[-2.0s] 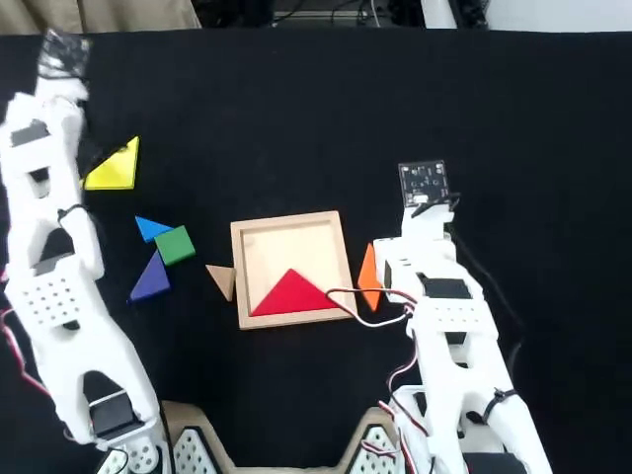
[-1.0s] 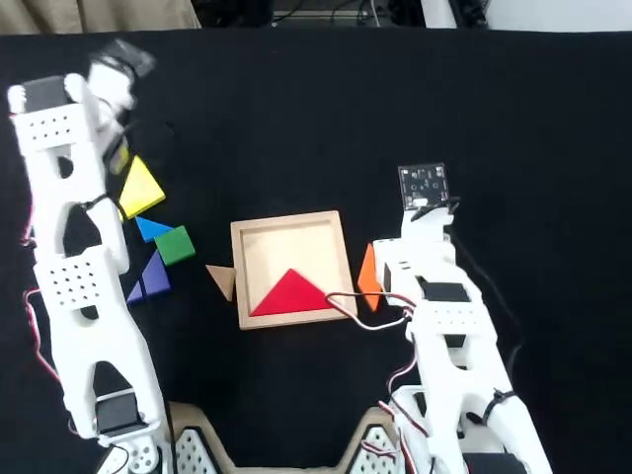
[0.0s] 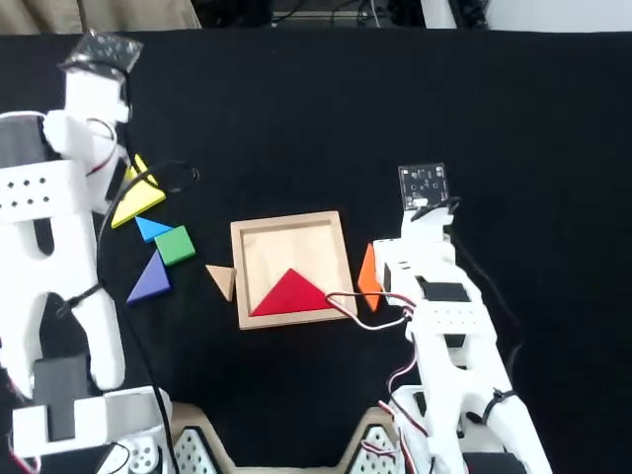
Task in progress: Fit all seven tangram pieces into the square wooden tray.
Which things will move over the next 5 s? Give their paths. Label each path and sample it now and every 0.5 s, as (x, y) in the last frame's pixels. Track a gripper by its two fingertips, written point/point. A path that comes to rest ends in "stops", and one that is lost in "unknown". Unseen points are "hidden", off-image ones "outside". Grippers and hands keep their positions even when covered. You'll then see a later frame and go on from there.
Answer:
large yellow triangle: (137, 192) (137, 192) (137, 192) (137, 192) (136, 192) (133, 192) (124, 204) (118, 215) (118, 213) (118, 213) (111, 219)
left gripper: (84, 202)/(123, 204) (100, 206)/(145, 213) (117, 209)/(166, 222) (115, 197)/(170, 206) (115, 192)/(170, 200) (115, 193)/(167, 200) (115, 193)/(160, 200) (99, 190)/(137, 199) (82, 196)/(126, 218) (89, 200)/(138, 229) (77, 207)/(133, 236)

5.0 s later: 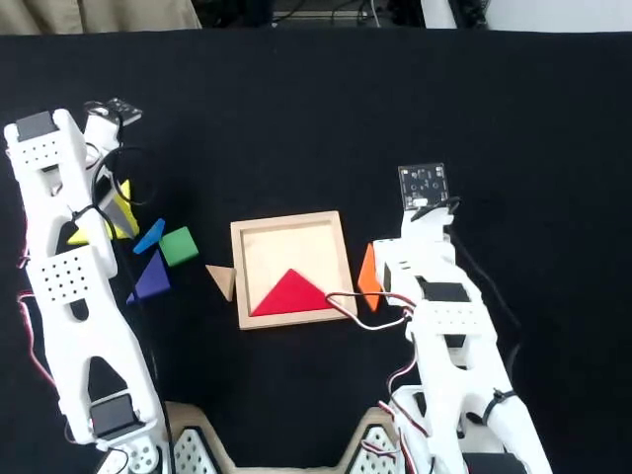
large yellow triangle: (111, 219) (107, 213) (102, 210) (94, 211) (86, 220) (84, 221) stops
left gripper: (77, 207)/(133, 236) (79, 212)/(138, 228) (79, 209)/(135, 222) (81, 202)/(123, 211) (73, 197)/(106, 204) (31, 182)/(75, 189) (6, 189)/(57, 205) (14, 216)/(65, 248) (38, 219)/(88, 254) (56, 216)/(104, 248) (61, 213)/(107, 244)

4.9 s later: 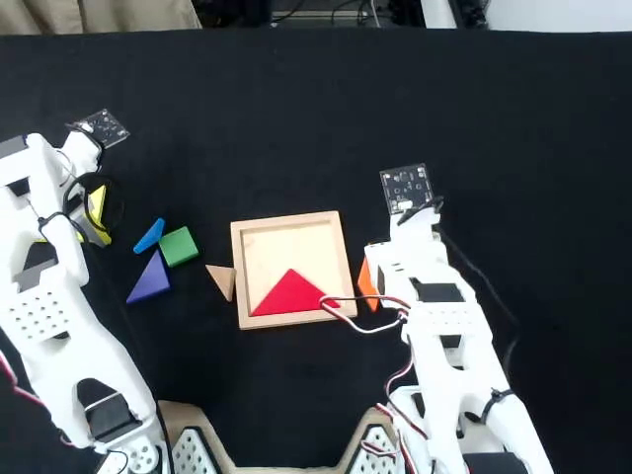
large yellow triangle: (82, 222) (82, 222) (80, 223) (80, 223) (80, 224) (80, 220) (99, 205) (166, 243) (223, 274) (240, 275) (251, 274)
left gripper: (61, 213)/(108, 244) (61, 212)/(106, 242) (55, 219)/(97, 259) (58, 218)/(99, 255) (60, 217)/(101, 251) (63, 212)/(103, 244) (85, 199)/(131, 224) (153, 234)/(201, 253) (212, 263)/(260, 275) (230, 264)/(277, 274) (240, 264)/(289, 269)

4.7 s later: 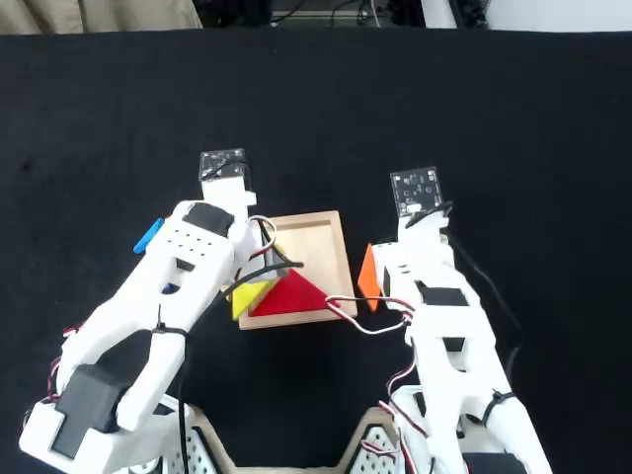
large yellow triangle: (247, 276) (255, 273) (260, 272) stops
left gripper: (237, 265)/(283, 274) (241, 264)/(293, 266) (245, 262)/(301, 261) (242, 264)/(296, 268) (238, 279)/(274, 297) (244, 283)/(272, 299) (254, 282)/(277, 297) (259, 279)/(280, 293) (219, 280)/(249, 294) (128, 267)/(160, 253) (136, 272)/(162, 261)

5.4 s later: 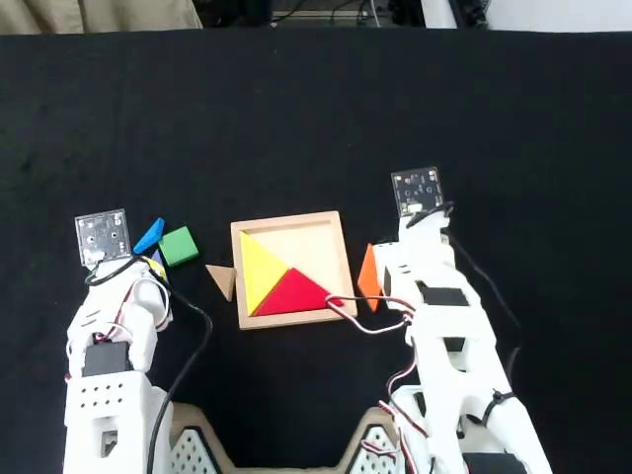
left gripper: (136, 276)/(161, 269) (137, 276)/(163, 269) (139, 276)/(164, 269) (139, 276)/(165, 269) (142, 274)/(168, 265) (149, 273)/(173, 265) stops
right gripper: (404, 280)/(418, 278) (408, 280)/(422, 278) (412, 280)/(427, 278) (389, 264)/(411, 262) (368, 257)/(401, 255) (363, 259)/(399, 257) (367, 259)/(401, 257) (371, 251)/(398, 245) (373, 248)/(398, 239) (373, 242)/(403, 235) (373, 253)/(405, 245)

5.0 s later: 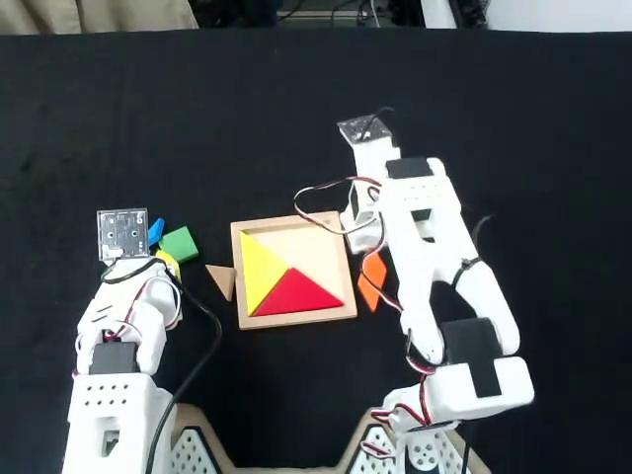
orange parallelogram: (372, 278) (372, 278) (372, 278) (373, 278) (364, 285) (364, 286) (368, 288) (371, 288) (374, 292) (376, 301) (375, 310)
right gripper: (373, 253)/(405, 245) (371, 270)/(407, 261) (359, 270)/(401, 263) (364, 266)/(399, 261) (364, 259)/(389, 253) (357, 292)/(390, 282) (357, 281)/(395, 276) (367, 286)/(401, 281) (369, 285)/(402, 280) (375, 283)/(402, 278) (382, 273)/(403, 268)

